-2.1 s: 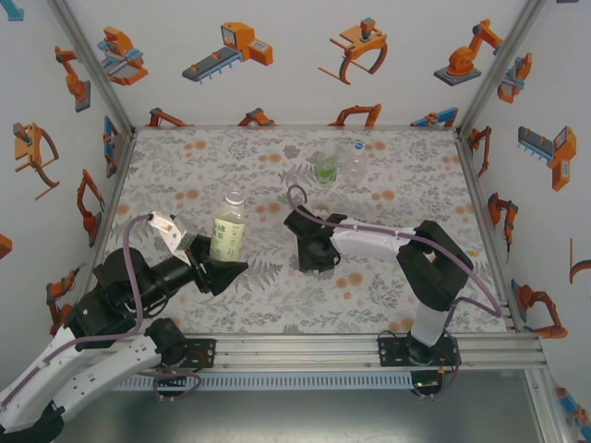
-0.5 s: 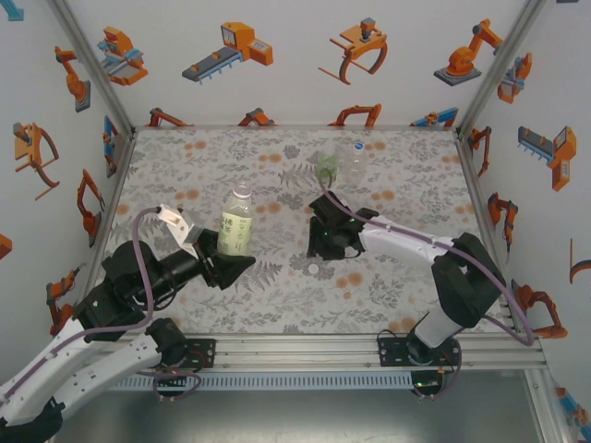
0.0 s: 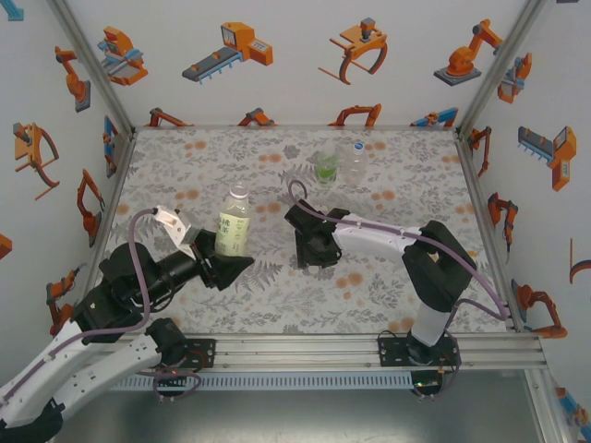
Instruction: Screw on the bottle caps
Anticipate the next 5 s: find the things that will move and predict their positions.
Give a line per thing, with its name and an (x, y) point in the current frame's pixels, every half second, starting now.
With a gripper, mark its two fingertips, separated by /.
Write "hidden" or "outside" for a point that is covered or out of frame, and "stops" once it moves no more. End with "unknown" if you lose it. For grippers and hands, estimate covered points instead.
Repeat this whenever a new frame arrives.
clear bottle with pale yellow label: (232, 229) (232, 229) (237, 233) (242, 237) (248, 257) (265, 258) (263, 262) (261, 266) (263, 269) (264, 282) (262, 281)
white bottle cap: (313, 269) (313, 269) hidden hidden (317, 231) (309, 243) (303, 253) (300, 258) (300, 262) (304, 270) (301, 269)
robot's left gripper: (235, 229)/(247, 246) (235, 230)/(247, 246) (236, 230)/(249, 246) (242, 237)/(254, 254) (246, 249)/(252, 275) (258, 252)/(260, 279) (259, 254)/(260, 280) (259, 258)/(260, 284) (260, 263)/(260, 289) (267, 277)/(264, 301) (264, 277)/(261, 301)
robot's right gripper: (303, 252)/(320, 251) (305, 256)/(318, 255) (306, 256)/(317, 256) (307, 247)/(317, 246) (309, 220)/(318, 212) (307, 242)/(306, 226) (302, 255)/(299, 238) (297, 262)/(294, 245) (297, 269)/(294, 251) (302, 280)/(297, 263) (295, 276)/(292, 259)

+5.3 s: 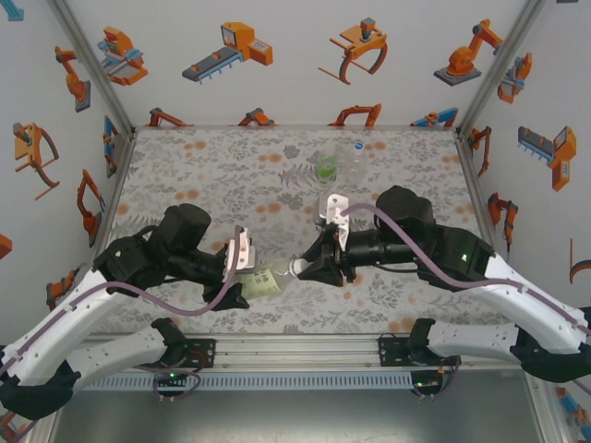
clear bottle with pale yellow label: (261, 280) (257, 271) (257, 265) (259, 262) (262, 260) (264, 261) (266, 263) (265, 268) stops
white bottle cap: (299, 268) (291, 259) (291, 259) (293, 259) stops
robot's left gripper: (261, 274)/(260, 299) (256, 265)/(257, 289) (253, 258)/(254, 282) (258, 256)/(259, 280) (264, 252)/(266, 276) (267, 253)/(268, 277) (268, 258)/(269, 283) (267, 264)/(267, 289) stops
robot's right gripper: (291, 263)/(293, 249) (288, 238)/(296, 237) (295, 237)/(302, 244) (296, 238)/(304, 245) (295, 237)/(308, 247) (298, 225)/(318, 234) (310, 245)/(320, 221) (294, 271)/(288, 242) (294, 269)/(288, 246) (295, 269)/(290, 249) (292, 264)/(290, 247)

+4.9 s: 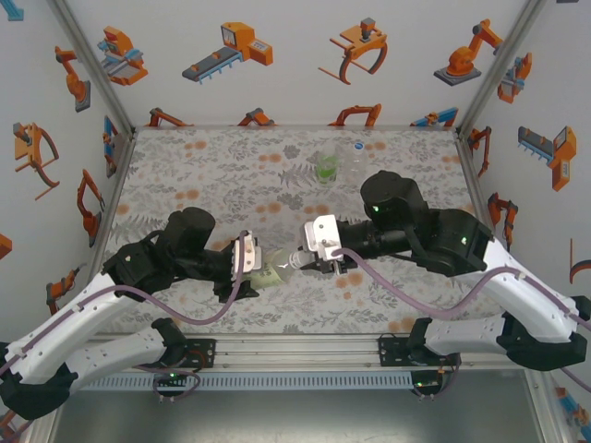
clear bottle with pale yellow label: (266, 269) (262, 264) (266, 259) (268, 258) (269, 258) (269, 259) (267, 261) (264, 261) (262, 260) (264, 253) (266, 251)
white bottle cap: (298, 259) (295, 254) (300, 250) (303, 247) (304, 249) (303, 250) (300, 252) (293, 251) (289, 250) (295, 245) (297, 240)
robot's left gripper: (269, 265)/(268, 289) (265, 259)/(267, 283) (271, 253)/(272, 278) (274, 252)/(275, 276) (273, 254)/(274, 279) (273, 254)/(274, 279) (273, 257)/(273, 282) (272, 259)/(272, 284) (268, 255)/(269, 279) (270, 251)/(272, 275) (270, 253)/(273, 276)
robot's right gripper: (293, 267)/(290, 250) (294, 232)/(303, 230) (301, 223)/(314, 231) (307, 218)/(321, 203) (302, 254)/(303, 225) (300, 260)/(299, 232) (295, 264)/(292, 241) (292, 260)/(290, 243) (282, 229)/(291, 226) (297, 221)/(307, 225) (299, 216)/(310, 220)

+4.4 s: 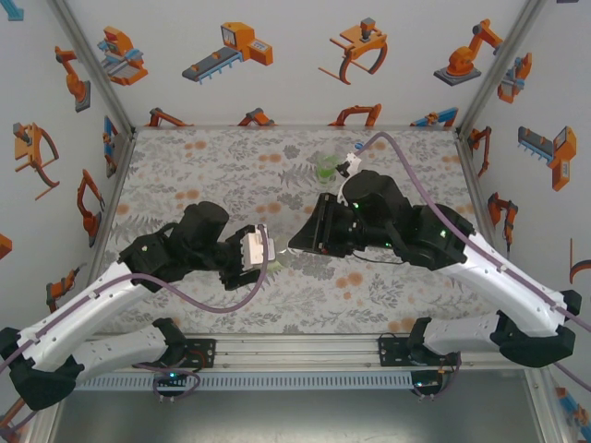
clear bottle with pale yellow label: (263, 254) (265, 252) (266, 253) (267, 254) (269, 252) (270, 249) (272, 246) (266, 241) (261, 236) (256, 231) (254, 231)
white bottle cap: (295, 246) (297, 241) (297, 241) (306, 270) (331, 340) (338, 357) stops
robot's left gripper: (270, 252)/(272, 275) (269, 252)/(272, 275) (272, 254)/(275, 277) (277, 253)/(278, 278) (277, 250)/(279, 274) (276, 250)/(278, 274) (272, 245)/(277, 267) (257, 233)/(266, 253) (254, 232)/(263, 252) stops
robot's right gripper: (297, 222)/(307, 226) (298, 217)/(309, 220) (299, 216)/(310, 218) (291, 218)/(309, 217) (303, 213)/(321, 210) (308, 217)/(326, 213) (327, 227)/(345, 223) (325, 286)/(343, 284) (325, 329)/(341, 326) (326, 336)/(340, 334) (326, 337)/(340, 335)

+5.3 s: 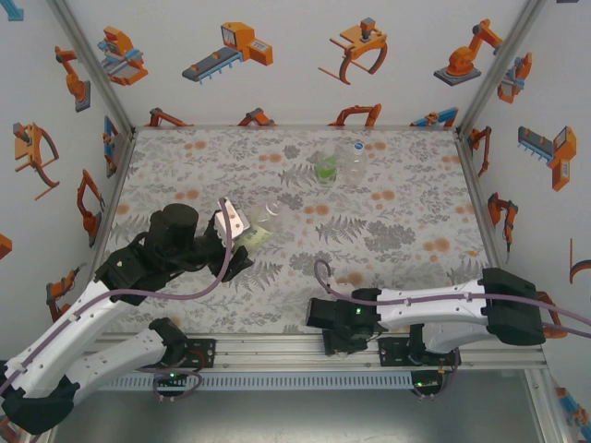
clear bottle with pale yellow label: (253, 232) (256, 230) (257, 230) (257, 230) (260, 244) (263, 260) (266, 267) (266, 271) (265, 275) (264, 278) (263, 279)
white bottle cap: (341, 353) (341, 350) (341, 349) hidden hidden (316, 259) (311, 263) (305, 267) (300, 270) (298, 273) (297, 275)
robot's left gripper: (249, 232)/(260, 252) (251, 231)/(261, 251) (252, 230)/(263, 250) (252, 230)/(263, 250) (257, 242)/(265, 263) (261, 260)/(263, 283) (265, 266)/(263, 290) (265, 266)/(263, 290) (265, 269)/(262, 293) (264, 274)/(261, 298) (264, 277)/(261, 301)
robot's right gripper: (328, 337)/(344, 335) (331, 336)/(347, 335) (327, 331)/(342, 329) (329, 330)/(341, 329) (319, 299)/(330, 297) (306, 256)/(311, 244) (300, 270)/(298, 254) (297, 275)/(294, 259) (294, 280)/(290, 264) (295, 287)/(289, 272) (294, 291)/(288, 276)

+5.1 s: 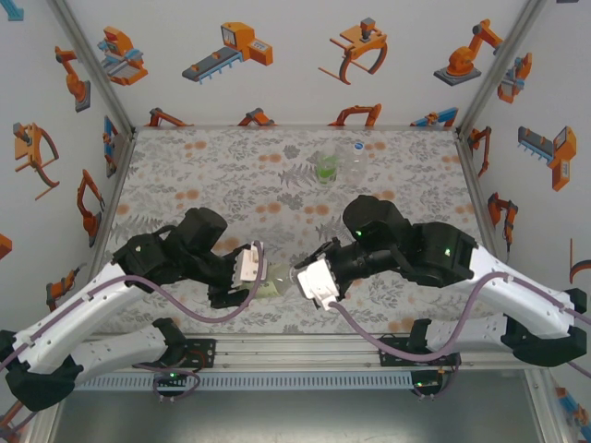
clear bottle with pale yellow label: (263, 280) (262, 275) (261, 270) (263, 267) (265, 261) (267, 259) (270, 264) (270, 269) (268, 268) (267, 266) (266, 259)
white bottle cap: (296, 275) (295, 271) (295, 268) (296, 262) (299, 256) (302, 250) (304, 255) (302, 261) (301, 260) (299, 257) (299, 250)
robot's left gripper: (264, 277)/(260, 301) (259, 271)/(257, 295) (257, 266)/(257, 289) (259, 263)/(260, 286) (265, 259)/(267, 282) (271, 254)/(272, 278) (274, 261)/(273, 285) (273, 268)/(271, 292) (273, 268)/(271, 292) (268, 262)/(268, 287) (264, 255)/(267, 278)
robot's right gripper: (293, 290)/(287, 276) (284, 266)/(288, 254) (296, 245)/(304, 249) (299, 239)/(306, 246) (301, 234)/(310, 242) (301, 224)/(315, 230) (310, 244)/(316, 222) (303, 268)/(298, 240) (297, 270)/(293, 250) (293, 248)/(297, 237) (306, 228)/(312, 233)

